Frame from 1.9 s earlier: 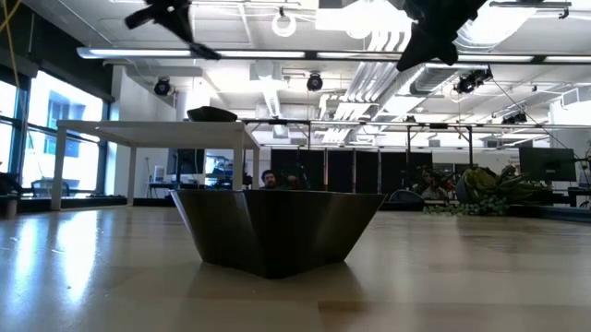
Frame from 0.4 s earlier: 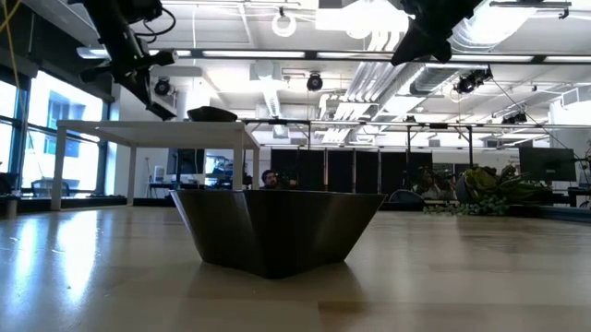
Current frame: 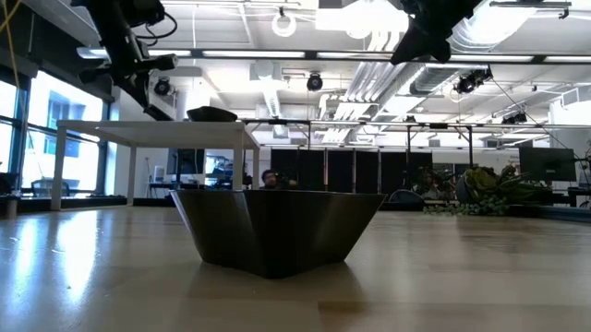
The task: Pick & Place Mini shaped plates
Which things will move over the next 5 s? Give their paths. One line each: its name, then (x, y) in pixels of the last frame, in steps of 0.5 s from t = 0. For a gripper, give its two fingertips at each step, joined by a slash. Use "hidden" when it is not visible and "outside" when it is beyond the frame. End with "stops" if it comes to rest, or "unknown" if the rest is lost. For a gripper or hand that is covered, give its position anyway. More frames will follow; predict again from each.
robot's left gripper: (148, 107)/(148, 107) (151, 104)/(151, 104) (148, 107)/(148, 107) (160, 119)/(160, 119) (163, 117)/(166, 110) (173, 92)/(178, 88) (198, 108)/(198, 108) (189, 115)/(189, 115) (192, 121)/(192, 121) (189, 132)/(189, 132) (179, 133)/(179, 133)
robot's right gripper: (391, 63)/(391, 63) (391, 63)/(391, 63) (389, 60)/(389, 60) (384, 52)/(384, 52) (384, 52)/(384, 52) (384, 51)/(384, 51) (379, 47)/(379, 47) (376, 56)/(376, 56) (370, 60)/(370, 60) stops

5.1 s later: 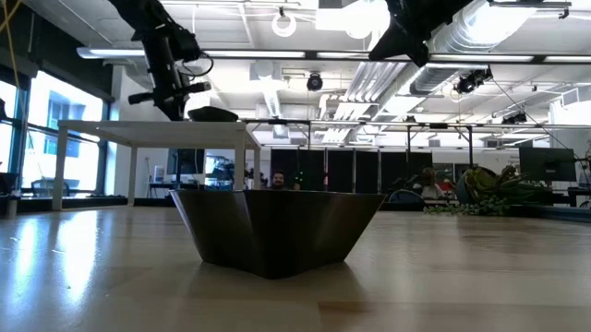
robot's left gripper: (181, 129)/(181, 129) (179, 110)/(184, 109) (175, 119)/(176, 118) (171, 123)/(170, 123) (172, 125)/(171, 125) (174, 126)/(173, 126) (183, 106)/(183, 106) (177, 106)/(177, 106) (173, 117)/(173, 117) (168, 111)/(168, 111) (174, 110)/(174, 110)

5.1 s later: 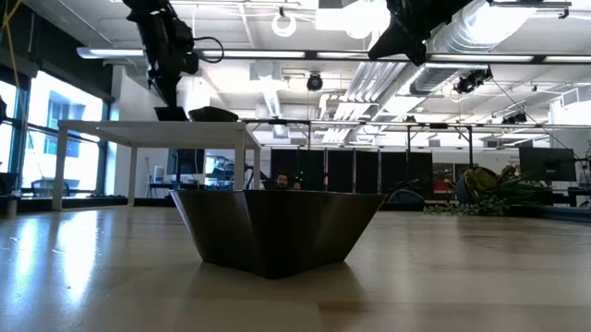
green artificial plant: (494, 191) (494, 191) (494, 191) (493, 191) (488, 190) (484, 190) (476, 190) (472, 191) stops
robot's left gripper: (175, 110)/(175, 110) (174, 112)/(175, 111) (178, 106)/(179, 106) (208, 63)/(208, 63) (198, 40)/(198, 40) (198, 40)/(198, 40) (194, 45)/(194, 45) (202, 35)/(202, 35) (203, 34)/(203, 34) (202, 35)/(202, 35) (196, 25)/(196, 25)
robot's right gripper: (369, 57)/(369, 57) (369, 56)/(369, 57) (377, 64)/(377, 64) (454, 126)/(454, 126) (474, 164)/(474, 164) (468, 171)/(468, 171) (461, 168)/(461, 168) (446, 126)/(448, 125) (465, 155)/(473, 152) (468, 166)/(474, 163) (470, 168)/(471, 168)

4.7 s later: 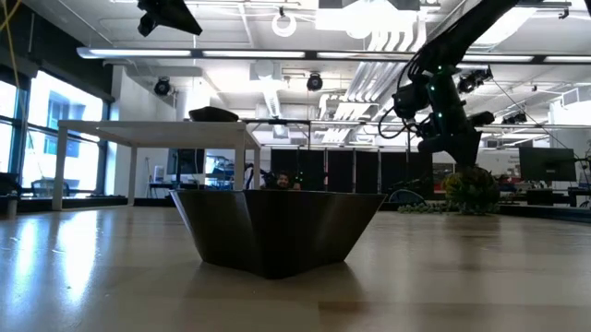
robot's left gripper: (201, 34)/(201, 34) (193, 20)/(193, 20) (182, 13)/(182, 13) (185, 24)/(185, 24) (193, 52)/(193, 52) (197, 53)/(197, 53) (196, 54)/(196, 54) (196, 54)/(196, 54) (196, 53)/(196, 53) stops
robot's right gripper: (470, 169)/(474, 166) (468, 168)/(468, 168) (457, 160)/(458, 160) (421, 124)/(422, 124) (491, 88)/(491, 92) outside outside outside outside (433, 52)/(433, 52) (329, 133)/(329, 134)

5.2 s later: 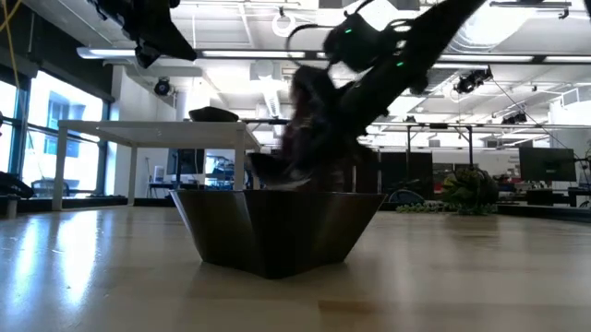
small black rounded plate: hidden hidden hidden hidden hidden (275, 110) (230, 73) (209, 91) (210, 102) hidden hidden
robot's left gripper: (196, 59)/(196, 59) (185, 71)/(185, 71) (194, 138)/(198, 136) (191, 193)/(204, 189) (203, 212)/(207, 211) (244, 119)/(245, 119) (219, 73)/(219, 73) (199, 93)/(199, 93) (201, 104)/(203, 102) (194, 95)/(200, 90) (194, 90)/(203, 85)
robot's right gripper: (298, 165)/(298, 165) (254, 177)/(257, 180) (312, 117)/(312, 119) (356, 76)/(356, 76) (361, 69)/(361, 69) stops

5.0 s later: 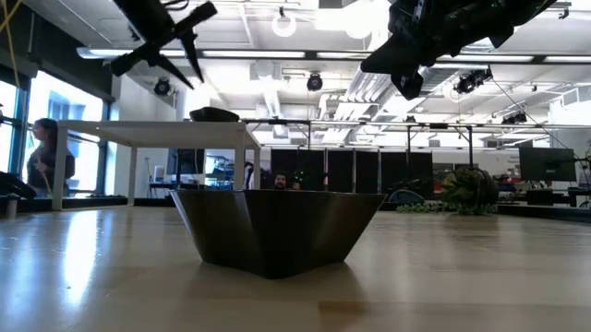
small black square plate: hidden hidden hidden hidden hidden hidden hidden hidden (195, 45) (183, 61) (168, 85)
robot's left gripper: (194, 90)/(203, 85) (178, 51)/(181, 47) outside outside outside outside outside outside (187, 4)/(187, 4) (192, 50)/(192, 50) (167, 79)/(167, 79)

